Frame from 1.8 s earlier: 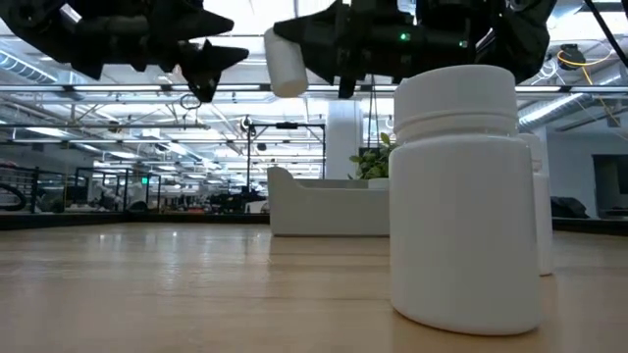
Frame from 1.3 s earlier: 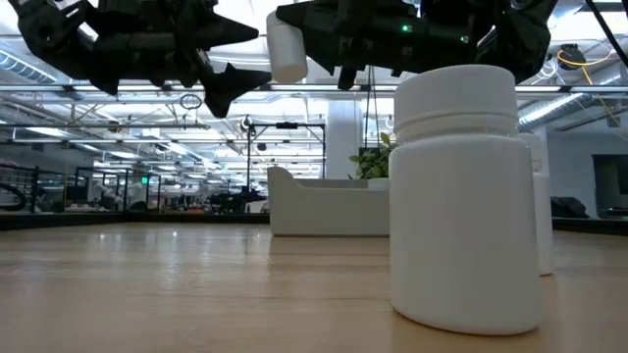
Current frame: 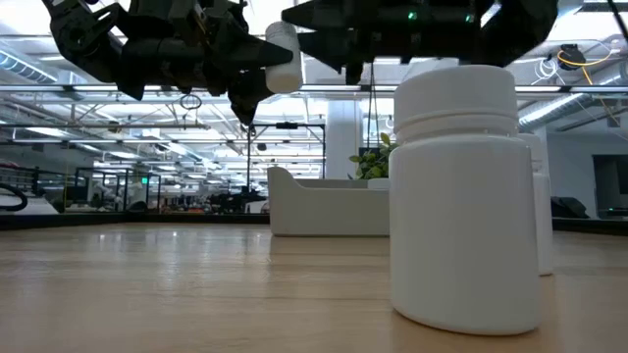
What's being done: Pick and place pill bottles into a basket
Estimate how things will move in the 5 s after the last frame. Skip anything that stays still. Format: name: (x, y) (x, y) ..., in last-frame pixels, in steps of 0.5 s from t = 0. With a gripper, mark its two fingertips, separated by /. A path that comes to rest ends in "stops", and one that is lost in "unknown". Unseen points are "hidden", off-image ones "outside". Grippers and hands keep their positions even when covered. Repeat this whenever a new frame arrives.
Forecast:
white pill bottle: (283, 58) (280, 71) (278, 70) (277, 70) (277, 71) (284, 75) (300, 106) (314, 156) (320, 185) (321, 202) (322, 207)
robot's left gripper: (301, 78)/(294, 58) (296, 92)/(289, 71) (295, 93)/(287, 72) (295, 91)/(287, 70) (295, 92)/(287, 70) (292, 116)/(283, 85) (271, 136)/(258, 95) (249, 49)/(222, 1) (242, 32)/outside (242, 34)/outside (241, 38)/outside
robot's right gripper: (287, 17)/(290, 38) (303, 8)/(307, 36) (284, 42)/(290, 69) (279, 33)/(283, 63) (272, 42)/(275, 63) (286, 55)/(289, 73) (297, 92)/(302, 101) (306, 144)/(313, 152) (313, 166)/(320, 172) (316, 187)/(323, 191) (315, 185)/(323, 190)

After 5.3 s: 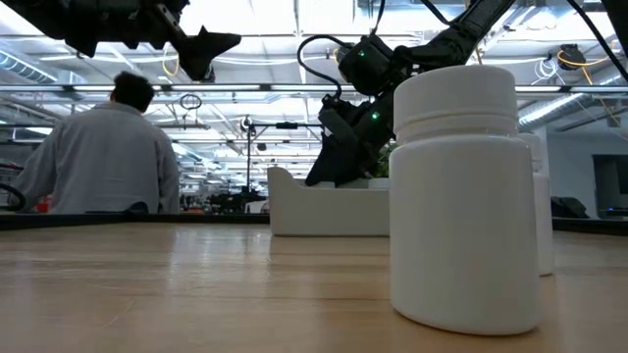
white pill bottle: (518, 205) (518, 205) (518, 205) (518, 205) (519, 204) (534, 207) (584, 231) (583, 230) hidden hidden hidden
robot's left gripper: (241, 39)/outside (241, 52)/(218, 5) (243, 67)/(225, 21) (257, 38)/outside (257, 24)/outside (257, 30)/outside (258, 39)/outside (256, 47)/outside (256, 47)/outside (268, 59)/(256, 13) (277, 42)/outside
robot's right gripper: (312, 183)/(321, 188) (309, 161)/(318, 168) (329, 88)/(331, 103) (406, 29)/(399, 71) (478, 99)/(464, 136) (507, 116)/(482, 153) (514, 117)/(497, 147) (555, 148)/(558, 174) (591, 196)/(582, 214) outside outside

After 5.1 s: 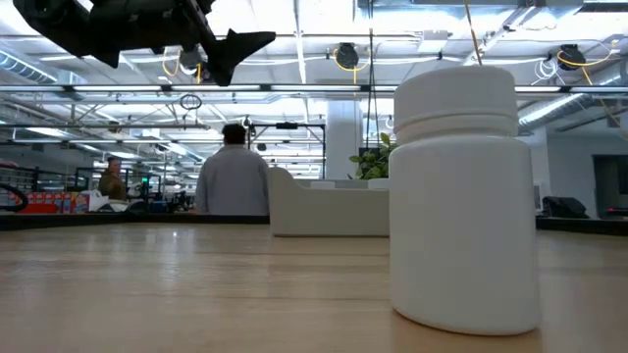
white pill bottle: hidden hidden (609, 192) (584, 186) hidden hidden hidden hidden hidden hidden hidden
robot's left gripper: (276, 35)/outside (276, 35)/outside (276, 40)/outside (276, 40)/outside (276, 41)/outside (275, 47)/outside (273, 53)/outside (272, 55)/(252, 1) (270, 63)/(250, 11) (271, 60)/(251, 5) (269, 54)/outside
robot's right gripper: outside outside outside/(615, 167) (500, 159)/(496, 169) (457, 187)/(463, 191) (437, 209)/(446, 216) (437, 213)/(443, 219) (434, 138)/(425, 153) outside/(579, 45) outside outside

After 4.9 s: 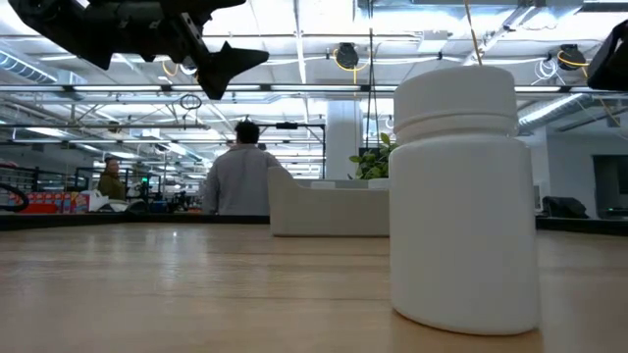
robot's right gripper: outside outside outside outside outside (527, 194)/(502, 185) (417, 134)/(419, 139) (414, 144)/(418, 154) (401, 172)/(405, 181) stops

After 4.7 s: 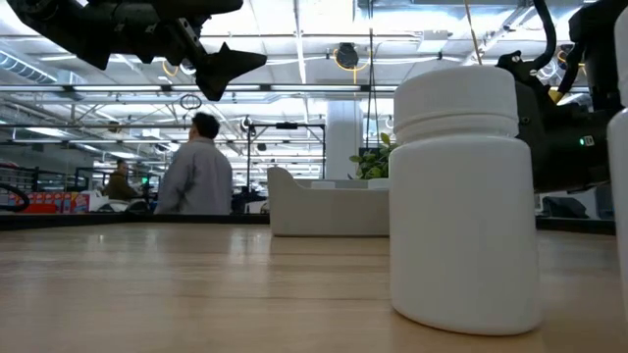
white pill bottle: hidden hidden hidden hidden hidden hidden hidden hidden hidden (378, 153) (349, 134)
robot's right gripper: (398, 172)/(403, 182) (397, 158)/(402, 169) (398, 51)/(398, 73) (431, 72)/(429, 108) (434, 129)/(430, 154) (440, 159)/(436, 177) (433, 172)/(429, 187) (425, 176)/(423, 184) (423, 171)/(420, 178) (369, 122)/(369, 131) (341, 117)/(344, 123)

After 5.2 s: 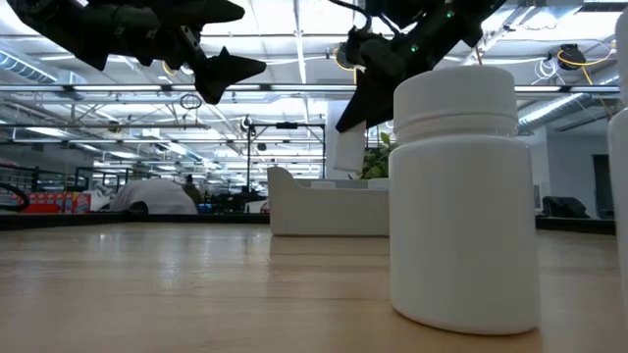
white pill bottle: (350, 143) (351, 177) (350, 205) stops
robot's left gripper: (266, 67)/(245, 15) (266, 67)/(244, 16) (266, 67)/(244, 16) (266, 68)/(244, 16) (266, 68)/(244, 16) (266, 68)/(244, 16) (266, 68)/(244, 16) (266, 67)/(245, 15) (266, 66)/(246, 12) (265, 50)/outside (267, 46)/outside
robot's right gripper: (342, 128)/(345, 133) (341, 163)/(345, 166) (342, 191)/(346, 193) (341, 189)/(345, 191) (341, 189)/(346, 192) (338, 157)/(343, 160) (347, 67)/(344, 88) outside/(366, 5) outside outside outside/(462, 32)

